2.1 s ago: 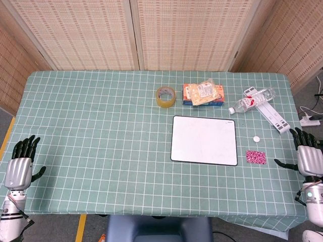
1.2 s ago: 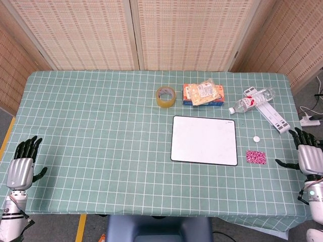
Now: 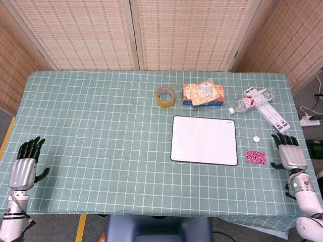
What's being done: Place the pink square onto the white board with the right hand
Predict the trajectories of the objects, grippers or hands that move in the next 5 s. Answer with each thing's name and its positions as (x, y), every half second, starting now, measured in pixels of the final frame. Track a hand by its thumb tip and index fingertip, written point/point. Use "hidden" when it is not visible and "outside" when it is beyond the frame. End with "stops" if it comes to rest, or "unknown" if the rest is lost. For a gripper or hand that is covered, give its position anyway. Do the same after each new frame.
pink patterned card: (256, 157) (256, 157) (256, 157) (256, 157) (256, 157) (255, 157) (255, 157) (255, 157) (250, 153) (229, 139) (212, 138)
right robot hand: (271, 163)/(272, 135) (263, 165)/(265, 140) (261, 165)/(262, 143) (258, 164)/(258, 144) (254, 164)/(254, 145) (253, 164)/(252, 146) (253, 165)/(253, 148) (253, 164)/(253, 149) (248, 161)/(248, 146) (228, 147)/(226, 131) (212, 145)/(209, 130)

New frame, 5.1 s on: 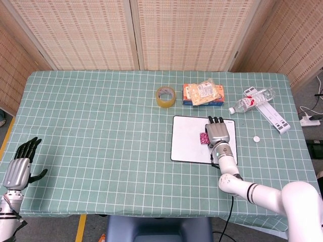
left robot hand: (46, 169)/(41, 139) (47, 170)/(42, 140) (50, 171)/(45, 141) (50, 170)/(46, 141) stops
right robot hand: (209, 146)/(206, 131) (209, 146)/(206, 123) (241, 145)/(242, 125) (255, 144)/(258, 127) (256, 145)/(260, 129) (254, 145)/(258, 131) (253, 144)/(257, 132) (253, 144)/(256, 133) stops

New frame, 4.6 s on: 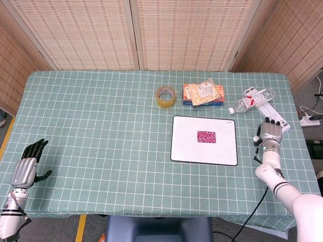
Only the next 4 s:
small white round magnet: (256, 139) (256, 139) (254, 138) (240, 135) (220, 134) (210, 135) (207, 136) stops
right robot hand: (254, 144)/(257, 135) (254, 144)/(257, 135) (252, 143)/(255, 135) (238, 139)/(241, 131) (219, 139)/(221, 131) (209, 140)/(210, 131) (210, 139)/(210, 126) (230, 138)/(235, 113) (254, 138)/(269, 107)

